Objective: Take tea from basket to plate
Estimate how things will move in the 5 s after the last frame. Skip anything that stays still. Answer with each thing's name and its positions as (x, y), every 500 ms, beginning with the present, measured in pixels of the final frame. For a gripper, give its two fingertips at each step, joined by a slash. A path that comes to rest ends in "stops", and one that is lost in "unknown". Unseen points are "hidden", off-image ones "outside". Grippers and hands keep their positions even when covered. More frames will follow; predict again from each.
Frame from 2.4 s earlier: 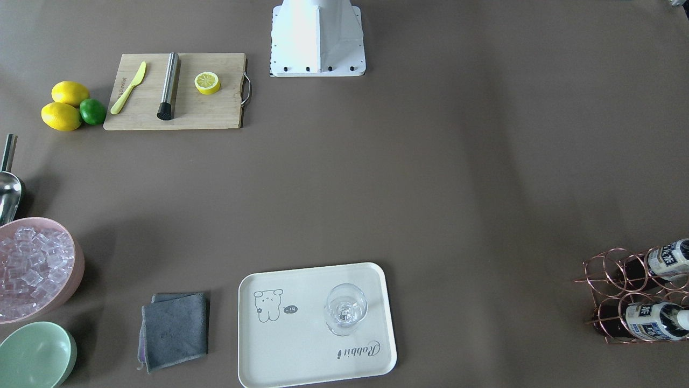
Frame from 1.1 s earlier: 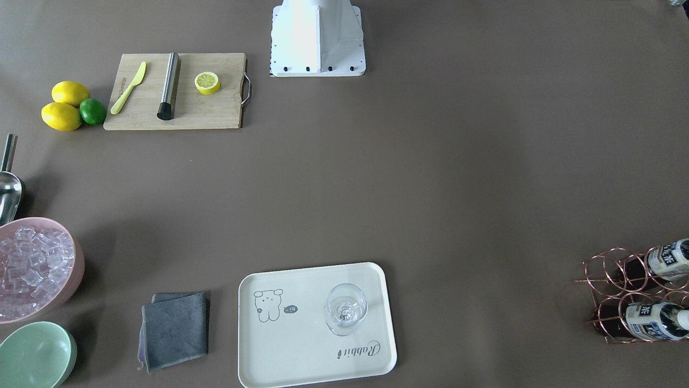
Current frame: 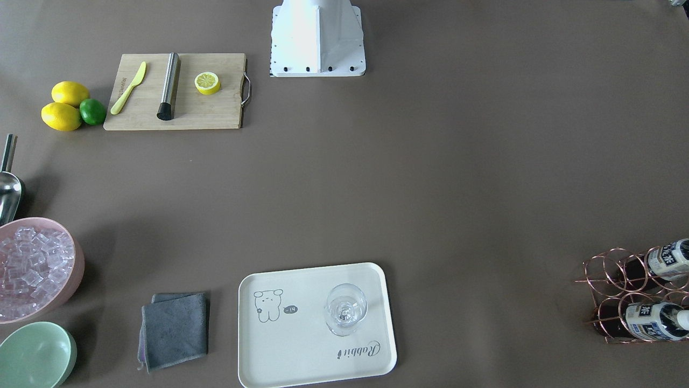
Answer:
copper wire basket: (650, 295) (650, 295) (650, 295) (650, 295) (650, 295) (649, 285) (590, 197) (515, 187) (455, 175) (400, 158) (360, 146)
tea bottle with white cap: (645, 320) (645, 320) (645, 320) (645, 320) (645, 320) (646, 311) (560, 222) (485, 209) (424, 196) (366, 178) (323, 165)
tea bottle with white cap: (664, 263) (664, 263) (664, 263) (664, 263) (664, 263) (666, 254) (597, 172) (519, 161) (457, 149) (401, 133) (360, 123)
tea bottle with white cap: hidden hidden hidden hidden hidden hidden (636, 203) (574, 201) (511, 186) (451, 167) (407, 155)
robot's left gripper: outside outside outside outside outside outside outside (565, 128)/(571, 138) (465, 100)/(470, 110) (379, 78)/(381, 87) (337, 71)/(338, 81)
robot's right gripper: outside outside outside outside (36, 166)/outside (109, 161)/(72, 196) (146, 140)/(119, 181) (163, 125)/(142, 167) (169, 120)/(149, 162) (183, 114)/(167, 156) (195, 93)/(189, 137)

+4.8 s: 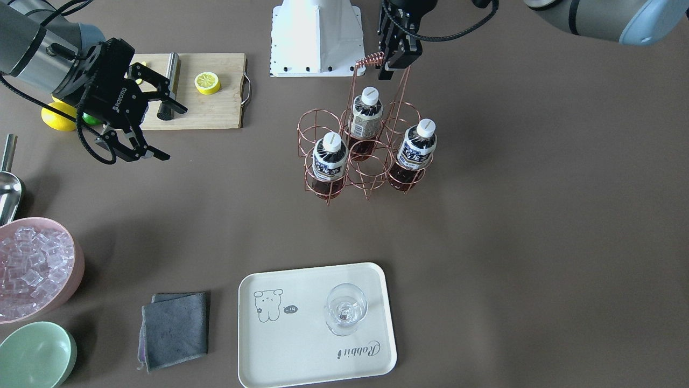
copper wire basket: (365, 147) (351, 145) (337, 144) (327, 143) stops
tea bottle with white cap: (328, 166) (313, 164) (298, 161) (287, 160) (287, 160) (287, 160) (287, 160) (287, 160) (287, 160) (288, 163) (288, 167)
tea bottle with white cap: (365, 123) (351, 122) (338, 122) (328, 122) stops
tea bottle with white cap: (412, 155) (397, 156) (381, 156) (370, 156) stops
robot's left gripper: (348, 73)/(350, 82) (325, 74)/(326, 83) (325, 93)/(326, 102) stops
robot's right gripper: (192, 103)/(181, 146) (197, 99)/(191, 142) (197, 133)/(180, 174) (195, 142)/(175, 182) (200, 148)/(182, 187) (230, 135)/(216, 173) (252, 117)/(238, 158) (273, 108)/(261, 150) (291, 107)/(280, 147) (291, 121)/(280, 159) (295, 130)/(283, 166)

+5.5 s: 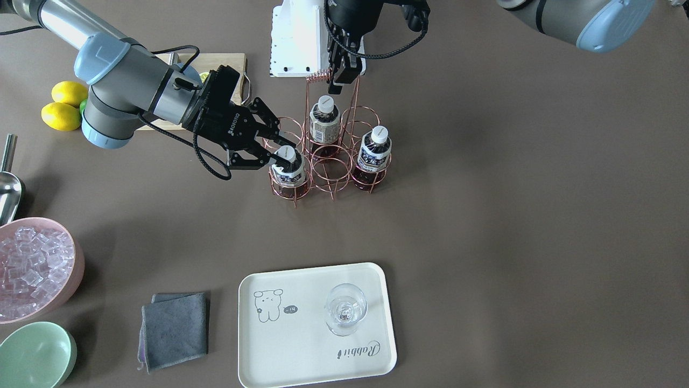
copper wire basket: (329, 150) (329, 150) (329, 150) (327, 148) (325, 147) (326, 146) (331, 143) (337, 141) (375, 155) (450, 187) (530, 224)
tea bottle with white cap: (289, 171) (289, 171) (285, 174) (258, 202) (230, 229) (221, 259) (234, 290) (248, 322) (267, 326) (284, 313) (289, 314)
tea bottle with white cap: (324, 126) (324, 127) (324, 127) (324, 126) (325, 125) (328, 123) (333, 121) (339, 119) (377, 133) (452, 165) (533, 202)
tea bottle with white cap: (372, 156) (372, 157) (371, 157) (370, 158) (369, 158) (371, 158) (377, 157) (383, 157) (423, 173) (501, 208) (586, 247)
robot's left gripper: (327, 91)/(328, 99) (326, 90)/(328, 99) (326, 90)/(327, 99) (325, 89)/(326, 98) (325, 89)/(326, 97) (324, 89)/(326, 97) (327, 88)/(328, 96) (350, 84)/(352, 93) (407, 108)/(408, 117) (526, 145)/(530, 157) (631, 193)/(637, 206)
robot's right gripper: (292, 147)/(287, 162) (291, 148)/(285, 163) (285, 138)/(280, 154) (263, 121)/(255, 139) (219, 153)/(206, 172) (201, 262)/(184, 281) (241, 299)/(225, 315) (251, 311)/(234, 327) (274, 296)/(259, 311) (284, 285)/(269, 299) (284, 277)/(264, 297)

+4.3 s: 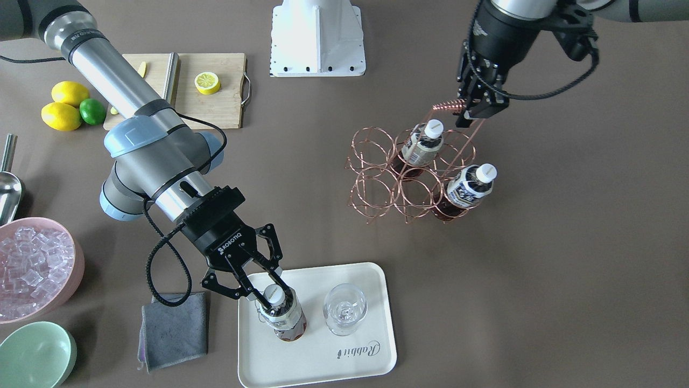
copper wire basket: (416, 171) (496, 208) (569, 242) (589, 255) (610, 269) (623, 279) (629, 285) stops
tea bottle with white cap: (418, 150) (499, 186) (573, 219) (597, 232) (622, 244) (637, 254) (642, 261) (641, 261) (637, 257) stops
tea bottle with white cap: (465, 192) (549, 230) (626, 266) (644, 278) (662, 291) (674, 301) stops
robot's left gripper: (468, 128)/(471, 138) (596, 175)/(601, 187) (657, 215)/(663, 228) (685, 237)/outside outside outside outside outside outside outside outside
robot's right gripper: (281, 288)/(267, 302) (284, 281)/(270, 295) (286, 267)/(251, 301) (272, 262)/(233, 304) (227, 265)/(188, 309) (170, 267)/(126, 309) (100, 223)/(55, 251) (8, 195)/outside outside outside outside

